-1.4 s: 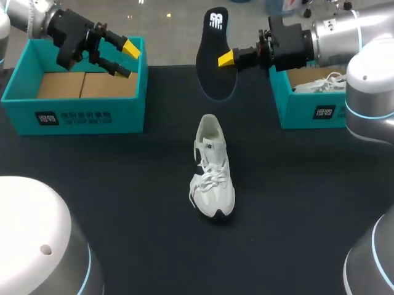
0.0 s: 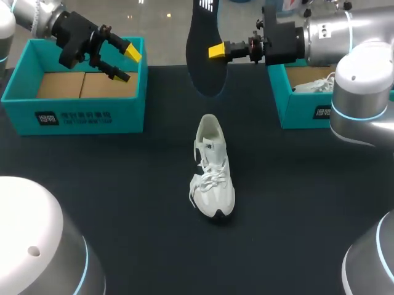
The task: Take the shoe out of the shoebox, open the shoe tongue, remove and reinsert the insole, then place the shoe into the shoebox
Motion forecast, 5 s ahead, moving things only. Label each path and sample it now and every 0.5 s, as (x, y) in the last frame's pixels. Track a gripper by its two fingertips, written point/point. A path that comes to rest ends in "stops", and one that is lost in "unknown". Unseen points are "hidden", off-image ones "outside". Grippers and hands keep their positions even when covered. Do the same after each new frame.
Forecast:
black insole: (206, 42) (204, 47) (203, 52) (202, 59) (202, 67) (201, 74) (200, 81) (198, 87) (197, 90) (199, 87) (201, 94)
robot's right gripper: (209, 54)/(209, 54) (208, 55)/(209, 56) (206, 67)/(206, 67) (205, 68)/(206, 69) (208, 80)/(208, 80) (204, 90)/(204, 90) (204, 88)/(205, 87) (196, 101)/(196, 101) (198, 107)/(198, 106) (202, 102)/(202, 102) (203, 110)/(204, 110)

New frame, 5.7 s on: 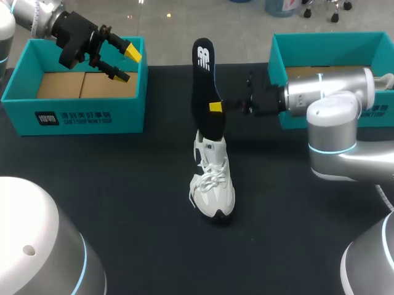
black insole: (207, 92) (205, 101) (206, 110) (208, 119) (209, 120) (209, 120) (209, 126) (209, 132) (209, 137) (209, 143) (209, 148)
robot's right gripper: (210, 107)/(210, 106) (208, 117)/(208, 117) (209, 126)/(210, 126) (209, 137)/(210, 137) (207, 131)/(209, 128) (206, 121)/(206, 120) (206, 127)/(206, 127) (206, 139)/(206, 139) (205, 133)/(205, 130) (200, 127)/(200, 127) (201, 140)/(201, 140)

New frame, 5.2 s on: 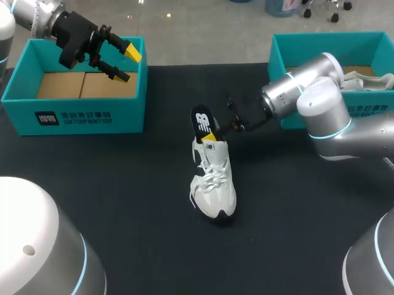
black insole: (209, 151) (209, 150) (209, 150) (210, 154) (210, 156) (210, 158) (211, 160) (211, 165) (212, 163) (215, 159) (214, 156)
robot's right gripper: (202, 143)/(202, 143) (199, 136)/(199, 134) (200, 127)/(200, 124) (201, 134)/(201, 133) (201, 141)/(201, 140) (200, 129)/(200, 126) (201, 131)/(201, 130) (202, 138)/(203, 138) (200, 139)/(201, 137) (201, 136)/(202, 132) (200, 127)/(200, 127)

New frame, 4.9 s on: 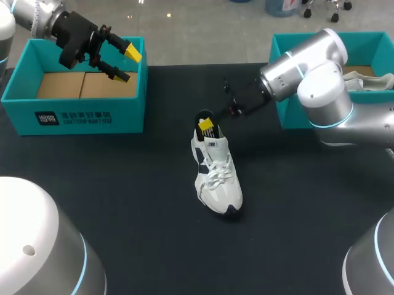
robot's right gripper: (200, 128)/(200, 128) (197, 127)/(198, 126) (201, 129)/(203, 128) (203, 134)/(205, 133) (204, 127)/(204, 127) (203, 128)/(205, 129) (207, 133)/(210, 133) (209, 135)/(211, 136) (208, 137)/(209, 137) (209, 142)/(209, 142) (205, 138)/(210, 139)

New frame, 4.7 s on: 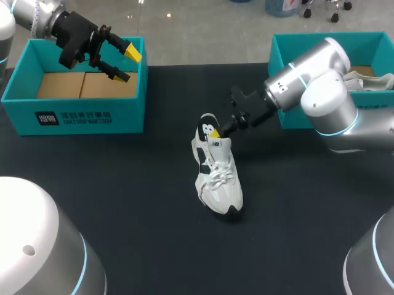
robot's right gripper: (209, 141)/(210, 142) (205, 135)/(211, 136) (207, 131)/(208, 131) (210, 139)/(210, 139) (206, 134)/(212, 134) (205, 124)/(217, 121) (208, 114)/(218, 112) (215, 113)/(215, 113) (216, 122)/(216, 122) (219, 134)/(219, 134) (213, 138)/(213, 138)

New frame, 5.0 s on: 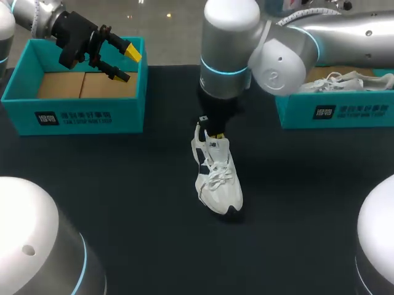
robot's right gripper: (213, 138)/(213, 138) (216, 147)/(216, 147) (215, 156)/(215, 156) (214, 152)/(214, 152) (219, 146)/(219, 146) (215, 155)/(215, 155) (213, 151)/(213, 151) (214, 142)/(214, 142) (212, 150)/(212, 150) (209, 149)/(209, 149) (207, 148)/(207, 148)

